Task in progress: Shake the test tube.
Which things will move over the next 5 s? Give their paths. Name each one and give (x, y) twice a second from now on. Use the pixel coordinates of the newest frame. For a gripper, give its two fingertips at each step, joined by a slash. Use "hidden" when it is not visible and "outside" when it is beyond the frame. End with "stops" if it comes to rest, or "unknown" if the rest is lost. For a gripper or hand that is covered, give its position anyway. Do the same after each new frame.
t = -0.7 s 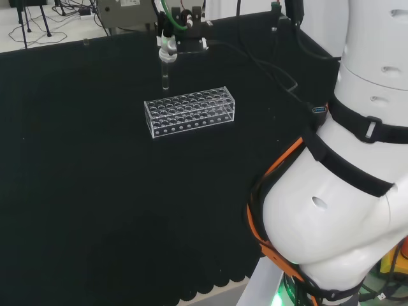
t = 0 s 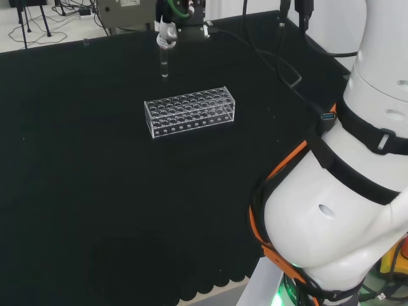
clear test tube with white top: (165, 52) (146, 51) (132, 54) (147, 55) (172, 50) (191, 44) (170, 45) (159, 54) (172, 55) (191, 53) (184, 54)
robot gripper: (160, 40)/(172, 41) (141, 39)/(153, 41) (127, 41)/(139, 43) (142, 41)/(155, 43) (166, 37)/(178, 39) (185, 30)/(197, 32) (165, 31)/(177, 33) (154, 41)/(166, 42) (166, 42)/(178, 44) (185, 41)/(197, 42) (179, 42)/(191, 44)

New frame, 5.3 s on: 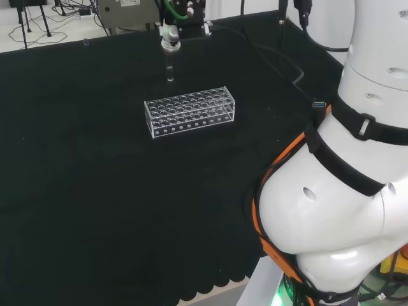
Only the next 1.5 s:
clear test tube with white top: (170, 57) (162, 59) (172, 59) (178, 59)
robot gripper: (164, 44)/(177, 46) (157, 46)/(169, 48) (166, 47)/(178, 48) (172, 47)/(184, 48)

